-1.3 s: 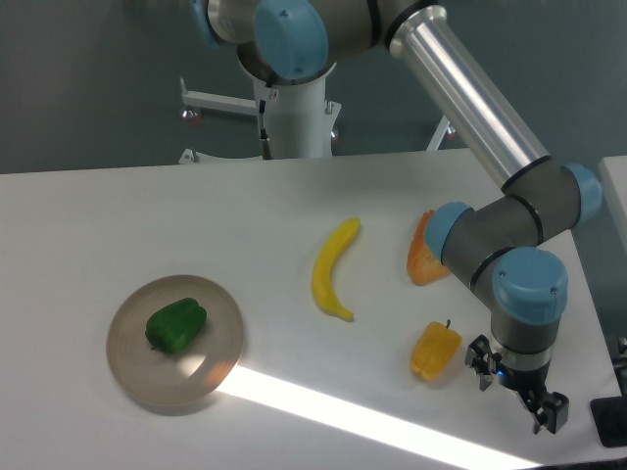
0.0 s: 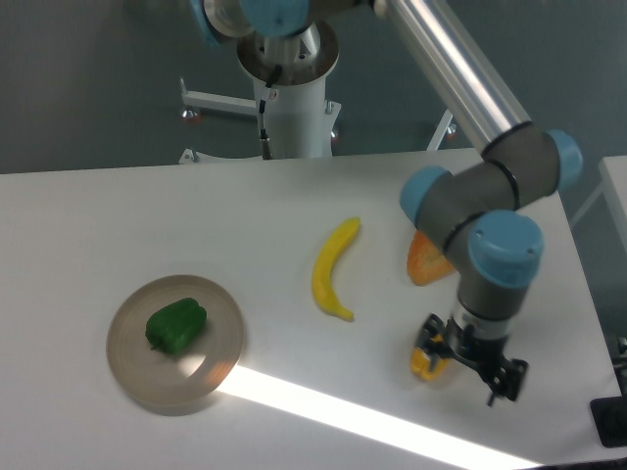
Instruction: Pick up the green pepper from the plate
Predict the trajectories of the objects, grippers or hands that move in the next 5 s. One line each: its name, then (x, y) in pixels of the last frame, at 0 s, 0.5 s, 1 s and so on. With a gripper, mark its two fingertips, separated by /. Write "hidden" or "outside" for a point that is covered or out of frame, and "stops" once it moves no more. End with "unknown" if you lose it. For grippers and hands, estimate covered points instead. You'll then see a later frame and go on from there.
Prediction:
green pepper: (175, 325) (175, 325) (175, 325) (175, 325) (175, 325) (175, 325) (174, 325) (174, 325) (198, 331) (301, 322) (358, 317)
gripper: (497, 404)/(439, 373) (406, 359)/(351, 336) (293, 329)/(244, 303) (225, 318)/(180, 290) (203, 321)/(161, 291) (197, 327)/(158, 295) (195, 330)/(156, 298) (182, 325)/(168, 314) (204, 333)/(189, 322) (329, 317)/(312, 306) (396, 321)/(378, 310)

